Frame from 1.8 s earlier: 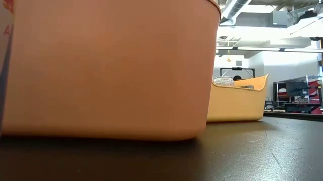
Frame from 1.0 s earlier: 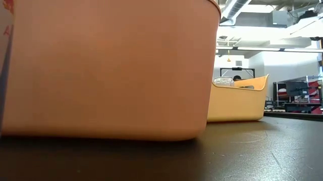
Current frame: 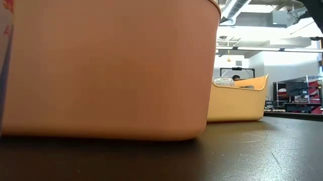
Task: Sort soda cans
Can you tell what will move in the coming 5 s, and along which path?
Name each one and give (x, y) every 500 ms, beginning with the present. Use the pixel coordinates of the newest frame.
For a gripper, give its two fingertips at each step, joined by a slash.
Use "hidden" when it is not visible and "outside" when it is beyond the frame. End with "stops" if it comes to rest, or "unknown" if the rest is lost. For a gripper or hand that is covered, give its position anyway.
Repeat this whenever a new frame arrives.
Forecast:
right gripper: outside (184, 23)/(199, 23) (172, 48)/(189, 48) (169, 64)/(186, 64) (169, 77)/(185, 77) (170, 88)/(184, 88) (172, 89)/(182, 89) (172, 86)/(182, 86) (172, 73)/(182, 73) outside outside

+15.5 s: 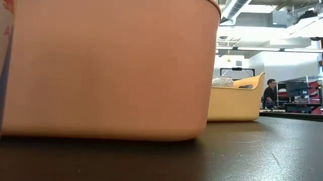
salmon plastic bin: (101, 66) (103, 67) (106, 67) (108, 68) (110, 69) (112, 70) (115, 71) stops
blue soda can: hidden hidden hidden (2, 98) (6, 64) (30, 39) (54, 13) (73, 2) (91, 0) hidden hidden
left gripper: outside outside outside outside outside outside (59, 12)/(49, 5) (68, 11)/(60, 4) outside outside outside

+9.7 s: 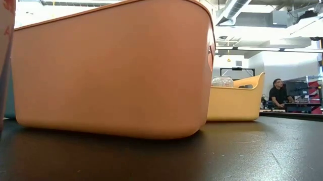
left gripper: outside outside (62, 6)/(74, 2) (65, 47)/(80, 44) (68, 78)/(83, 75) (65, 79)/(86, 76) outside outside outside outside outside

